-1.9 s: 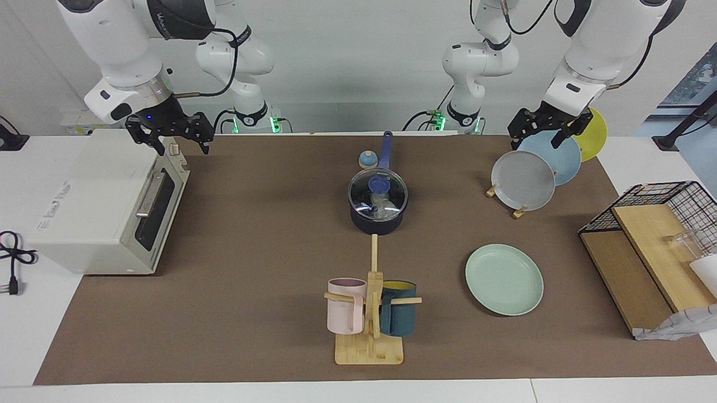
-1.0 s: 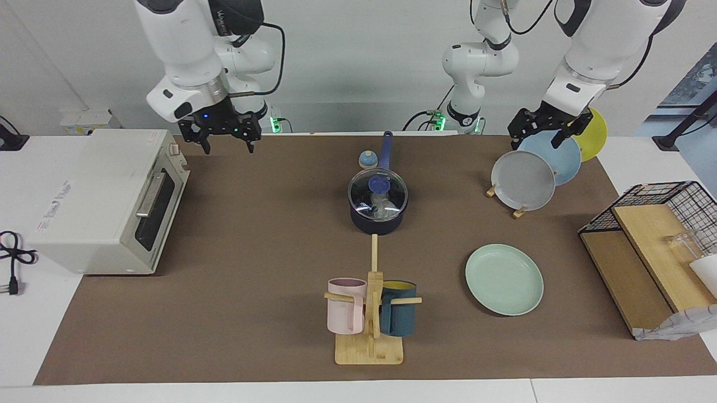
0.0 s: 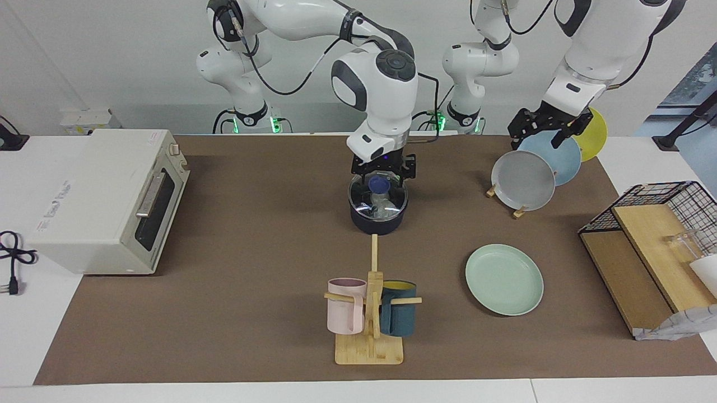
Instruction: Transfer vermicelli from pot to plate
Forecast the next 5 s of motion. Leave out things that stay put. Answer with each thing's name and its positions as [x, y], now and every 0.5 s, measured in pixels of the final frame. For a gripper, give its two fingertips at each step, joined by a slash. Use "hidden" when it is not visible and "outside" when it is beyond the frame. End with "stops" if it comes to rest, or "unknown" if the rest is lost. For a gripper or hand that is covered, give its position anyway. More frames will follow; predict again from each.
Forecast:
glass lid with blue knob: [378, 194] [378, 194] [378, 194] [380, 196] [387, 197] [385, 195] [367, 199] [317, 220] [271, 243] [256, 243] [250, 245]
robot's left gripper: [517, 147]/[554, 145] [517, 147]/[554, 145] [517, 147]/[554, 145] [517, 147]/[554, 145] [517, 147]/[554, 145] [517, 147]/[554, 145] [517, 147]/[554, 145] [511, 151]/[548, 148] [420, 181]/[454, 178] [376, 202]/[405, 199] [369, 203]/[398, 199]
robot's right gripper: [364, 182]/[398, 185] [372, 191]/[404, 195] [366, 192]/[396, 195] [368, 190]/[394, 192] [371, 190]/[390, 192] [369, 188]/[388, 190] [349, 190]/[370, 191] [298, 215]/[320, 213] [252, 243]/[272, 238] [240, 243]/[260, 238] [233, 243]/[254, 239]

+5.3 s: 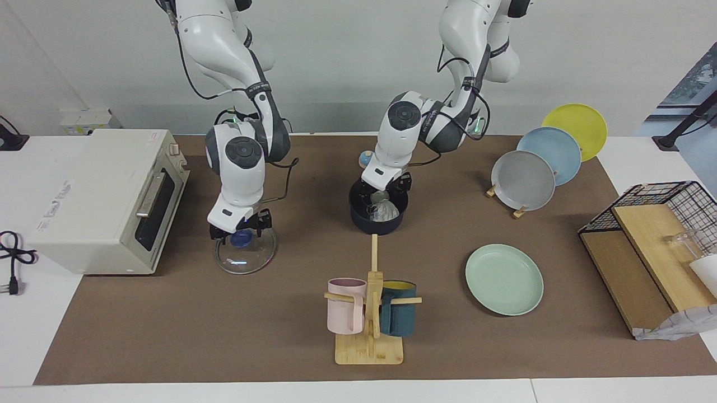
white vermicelli bundle: [382, 206] [382, 206] [381, 208] [394, 204] [451, 207] [503, 241] [510, 269] [507, 279] stops
robot's left gripper: [365, 202]/[393, 198] [362, 202]/[389, 199] [375, 204]/[379, 204] [390, 194]/[393, 194] [451, 184]/[454, 183] [517, 224]/[520, 224] [511, 257]/[513, 257] [511, 266]/[514, 266] [524, 231]/[554, 229] [536, 156]/[573, 155] [527, 150]/[563, 148]
robot's right gripper: [225, 242]/[257, 236] [213, 219]/[249, 215] [181, 172]/[222, 171] [165, 158]/[206, 157] [163, 156]/[203, 155] [158, 153]/[199, 154] stops

